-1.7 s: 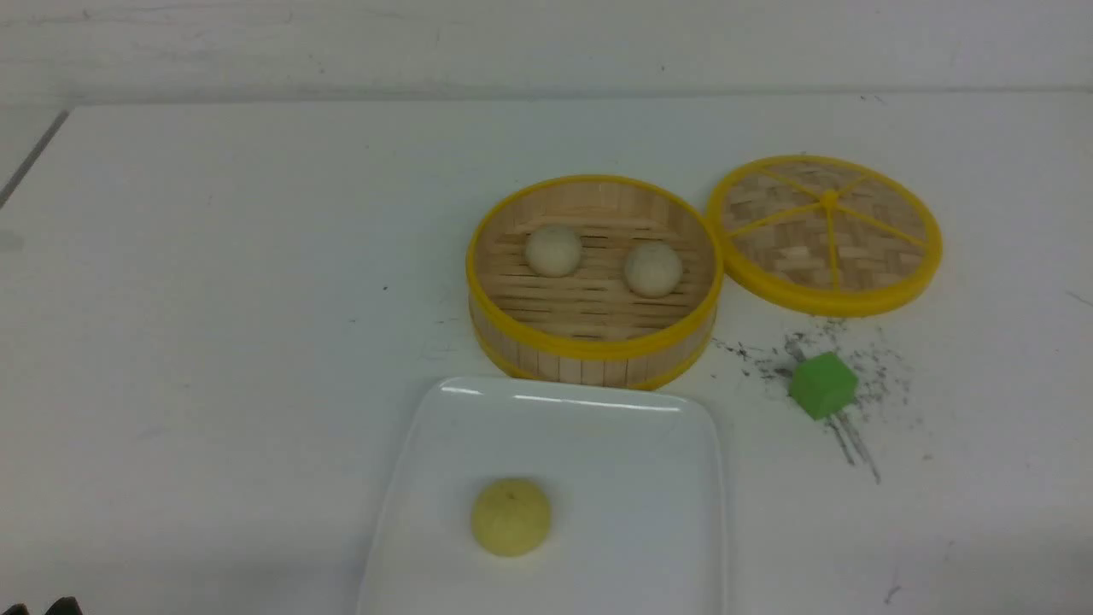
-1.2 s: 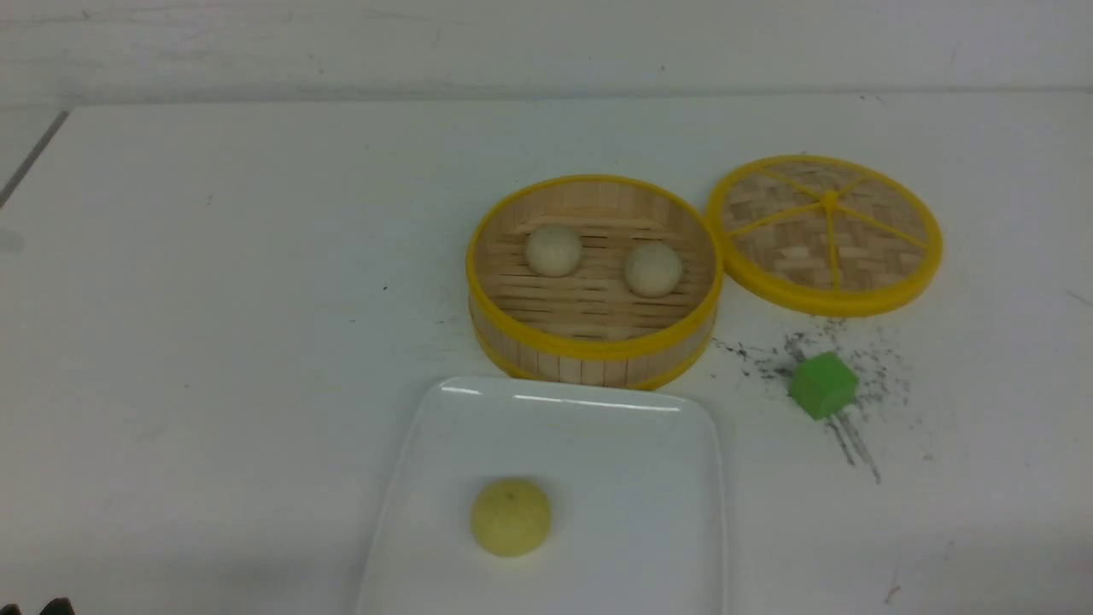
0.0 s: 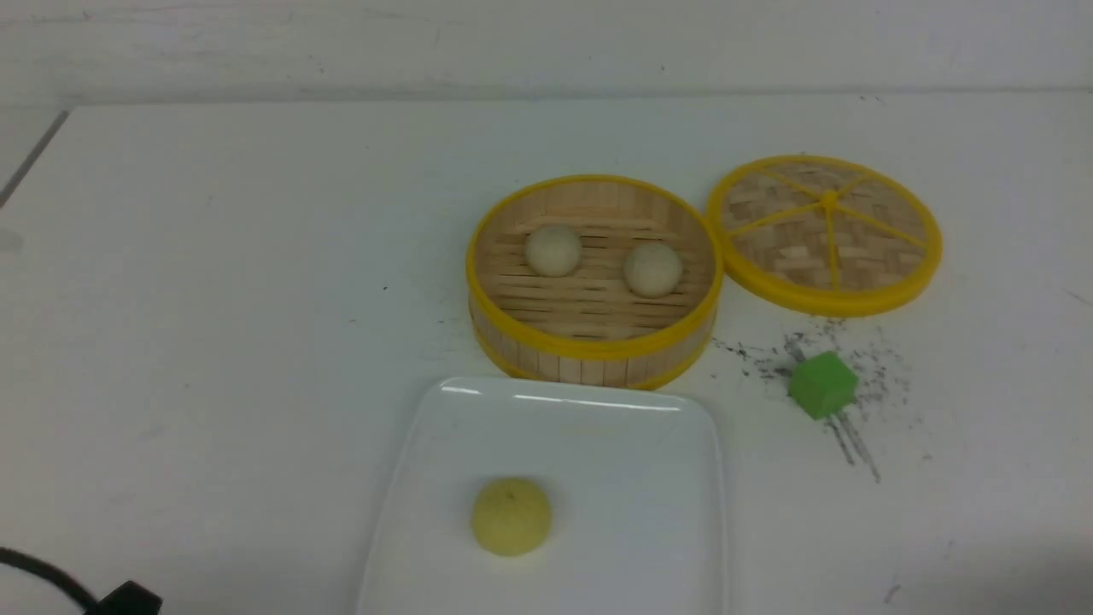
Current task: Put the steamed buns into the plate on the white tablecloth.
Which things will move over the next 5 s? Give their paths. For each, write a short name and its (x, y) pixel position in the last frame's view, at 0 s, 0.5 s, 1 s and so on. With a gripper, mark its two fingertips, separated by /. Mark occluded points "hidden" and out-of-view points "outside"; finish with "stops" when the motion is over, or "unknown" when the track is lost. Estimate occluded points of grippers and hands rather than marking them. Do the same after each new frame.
white steamed bun: (652, 268) (652, 268) (652, 268) (652, 268) (652, 268) (652, 268) (655, 270) (664, 267) (669, 312) (641, 401) (613, 490)
robot's left gripper: outside/(126, 602) (109, 573)/(97, 543) outside (262, 533)/(263, 533) (290, 511)/(294, 509) (282, 514)/(301, 505) (278, 504)/(302, 493) (274, 505)/(299, 494) (263, 509)/(291, 497) (260, 501)/(290, 491) (259, 497)/(291, 487)
robot's right gripper: outside outside outside outside (788, 422)/(814, 415) (664, 250)/(704, 235) (641, 267)/(680, 253) (665, 251)/(668, 250) (749, 200)/(753, 199) (610, 471)/(622, 463) (589, 441)/(641, 414)

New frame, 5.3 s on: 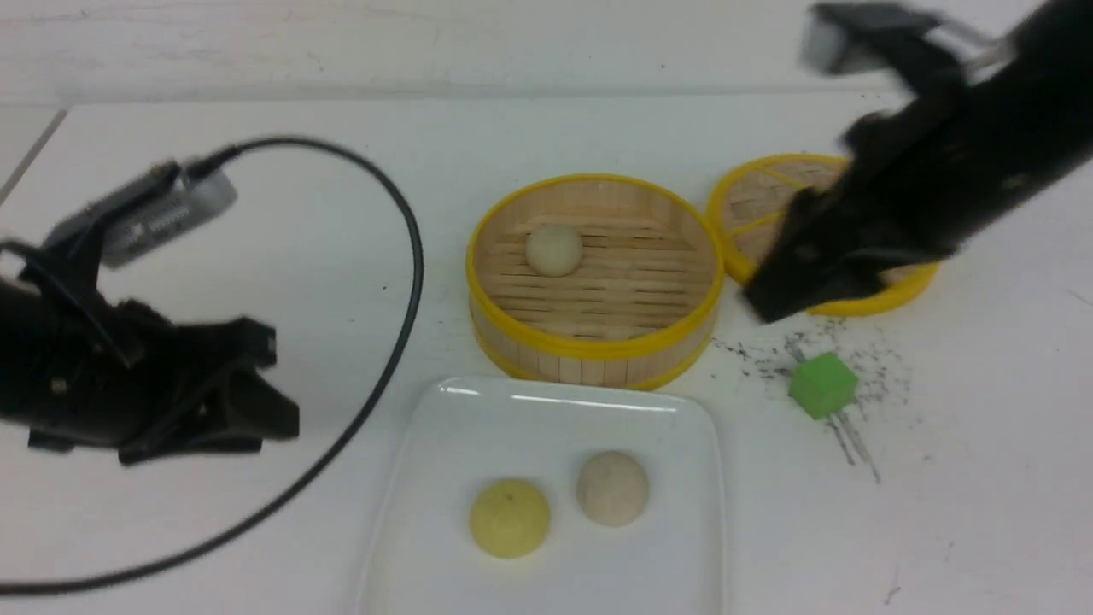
white steamed bun: (553, 249) (553, 249) (553, 249) (558, 249) (537, 60) (466, 197) (459, 376) (496, 420) (492, 436) stops
robot's left gripper: (259, 427)/(291, 415) (400, 295)/(433, 287) (510, 215)/(558, 213) (535, 250)/(574, 250) (547, 80)/(550, 80) outside (458, 386)/(467, 386) (480, 423)/(513, 422) (456, 344)/(509, 346) (443, 286)/(465, 287) (451, 286)/(457, 287)
robot's right gripper: (766, 299)/(806, 281) outside (1048, 429)/(1049, 429) (1039, 424)/(1041, 423) (1039, 428)/(1043, 426) (1040, 433)/(1046, 430) (1017, 431)/(1026, 427) (1016, 431)/(1027, 426) (1056, 461)/(1069, 455) outside outside

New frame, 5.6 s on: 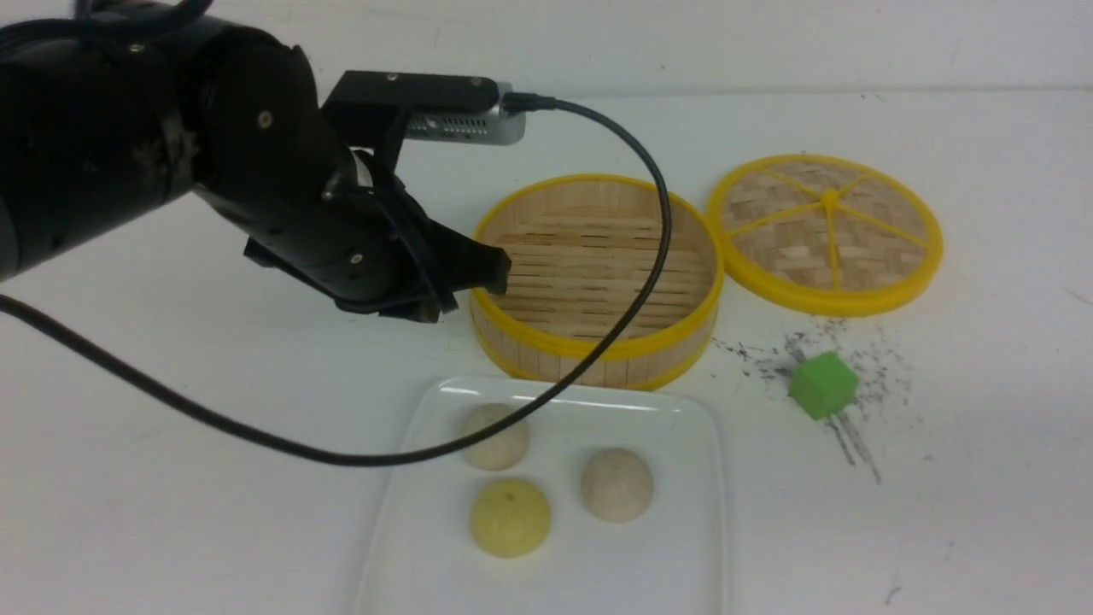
robot's left gripper: (430, 304)/(432, 304) (426, 305)/(428, 305) (412, 292)/(417, 293) (277, 230)/(283, 231) outside (161, 525)/(167, 525) (159, 510)/(168, 511) (164, 493)/(174, 495) (30, 582)/(45, 581) outside outside

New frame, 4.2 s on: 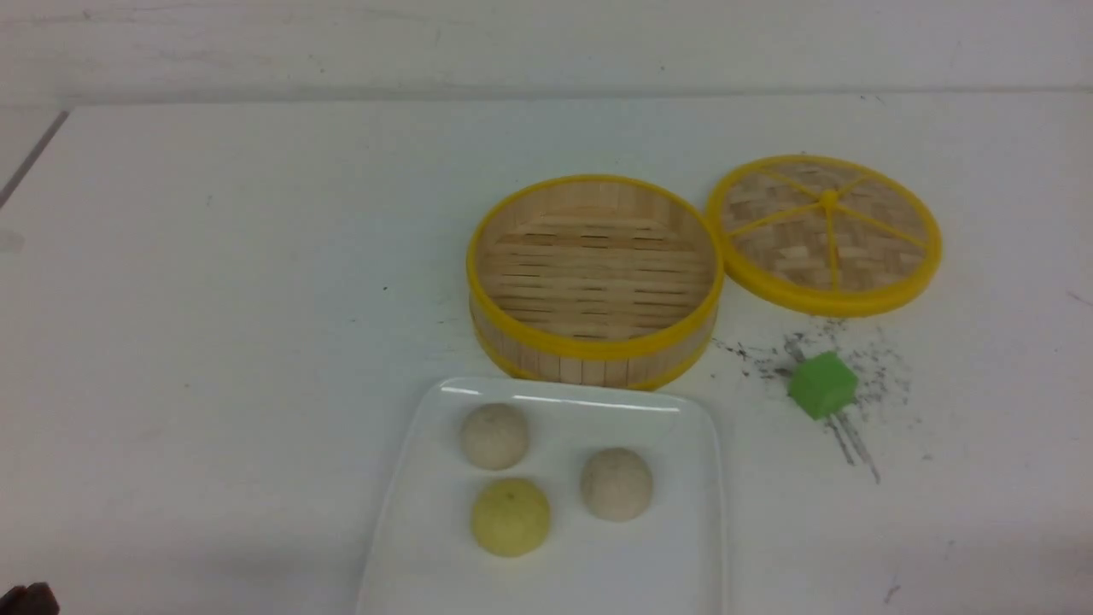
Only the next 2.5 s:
robot's left gripper: (13, 607)/(28, 605) outside outside outside stops

